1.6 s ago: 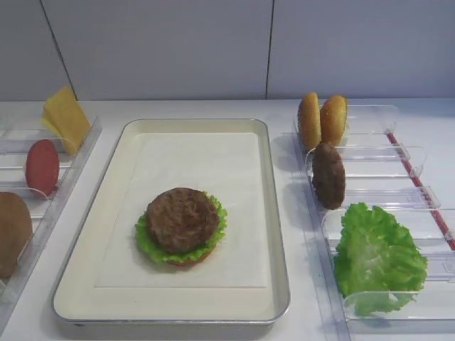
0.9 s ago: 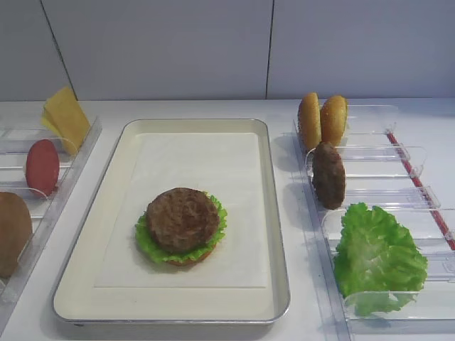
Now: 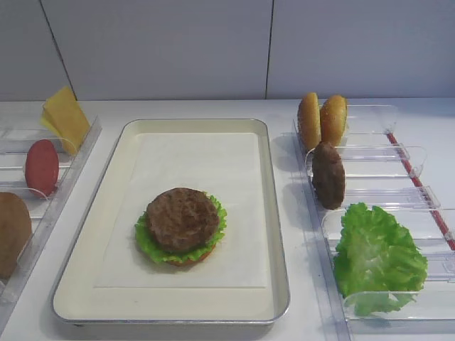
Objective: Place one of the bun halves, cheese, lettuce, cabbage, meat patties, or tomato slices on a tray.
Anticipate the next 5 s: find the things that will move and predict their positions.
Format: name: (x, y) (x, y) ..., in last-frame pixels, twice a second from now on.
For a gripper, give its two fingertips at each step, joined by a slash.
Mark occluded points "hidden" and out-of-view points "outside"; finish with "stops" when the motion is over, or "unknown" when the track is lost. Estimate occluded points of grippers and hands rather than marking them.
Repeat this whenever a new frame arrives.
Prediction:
yellow-orange cheese slice: (68, 119) (68, 119) (68, 119) (68, 119) (68, 119) (67, 118) (66, 112) (49, 117) (25, 127) (45, 163) (132, 170)
robot's left gripper: outside outside outside (19, 80)/(40, 80) (48, 91)/(66, 90) (55, 102)/(70, 102) (62, 101)/(63, 101) (32, 61)/(33, 61) outside (11, 143)/(12, 143) (127, 149)/(127, 149)

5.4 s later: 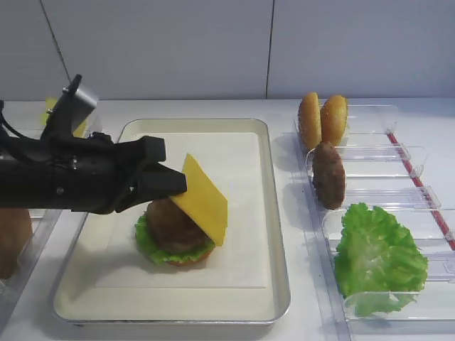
yellow-orange cheese slice: (202, 200) (194, 204) (183, 207) (183, 214) stops
robot's left gripper: (187, 185)/(187, 185) (173, 198)/(174, 198) (156, 202)/(157, 202) (154, 213)/(154, 212) (142, 216)/(170, 209) (142, 194)/(169, 196) (67, 144)/(97, 147) outside/(2, 116) outside outside outside

